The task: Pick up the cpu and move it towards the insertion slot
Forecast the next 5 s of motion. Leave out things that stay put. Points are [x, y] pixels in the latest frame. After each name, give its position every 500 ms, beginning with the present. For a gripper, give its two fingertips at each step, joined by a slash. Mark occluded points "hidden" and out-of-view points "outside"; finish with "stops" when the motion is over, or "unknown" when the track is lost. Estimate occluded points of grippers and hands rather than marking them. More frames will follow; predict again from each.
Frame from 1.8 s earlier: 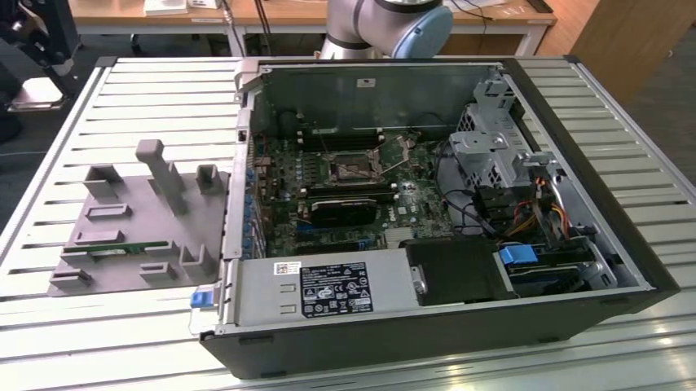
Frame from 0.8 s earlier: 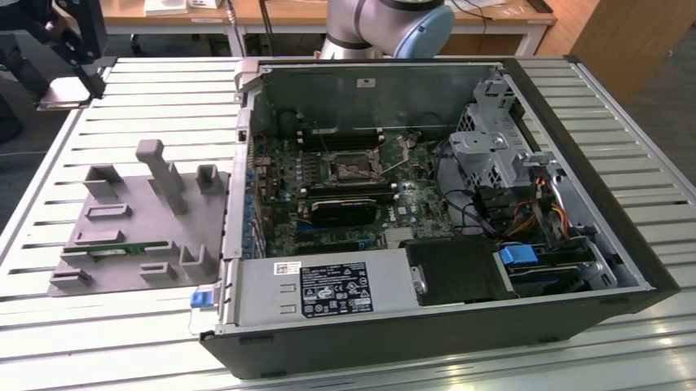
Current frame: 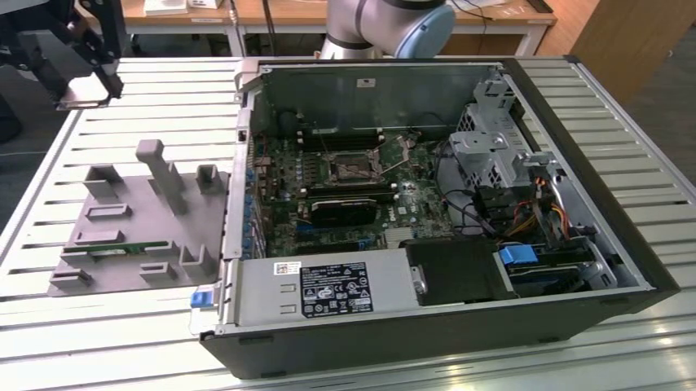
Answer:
silver square CPU: [85, 92] [98, 92] [111, 91] [125, 91] [140, 90] [156, 90] [172, 89] [188, 89] [205, 89] [223, 88] [243, 88]
gripper: [121, 107]/[76, 110] [133, 106]/[88, 110] [146, 106]/[101, 109] [160, 105]/[116, 109] [175, 105]/[131, 108] [190, 104]/[146, 108] [204, 104]/[161, 107] [219, 103]/[176, 107] [236, 102]/[193, 106] [253, 102]/[211, 105] [270, 101]/[229, 105]

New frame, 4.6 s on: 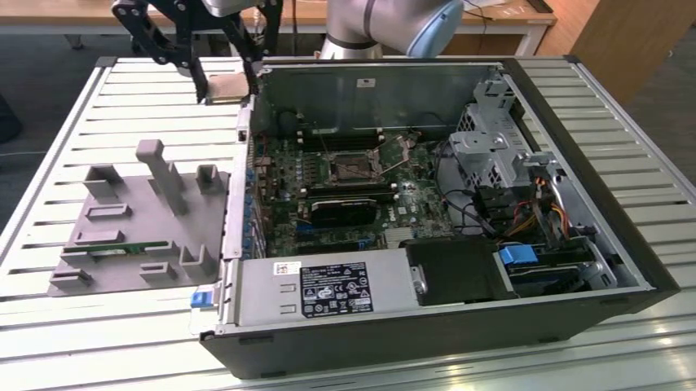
silver square CPU: [226, 88] [247, 88] [267, 87] [286, 87] [304, 87] [318, 88] [328, 92] [337, 96] [345, 101] [353, 102] [359, 101]
gripper: [256, 102]/[215, 105] [274, 101]/[233, 105] [293, 100]/[252, 104] [312, 100]/[272, 103] [330, 99]/[290, 103] [340, 101]/[301, 104] [349, 105]/[310, 108] [356, 109]/[319, 112] [363, 113]/[327, 115] [373, 114]/[337, 116] [375, 111]/[340, 113]

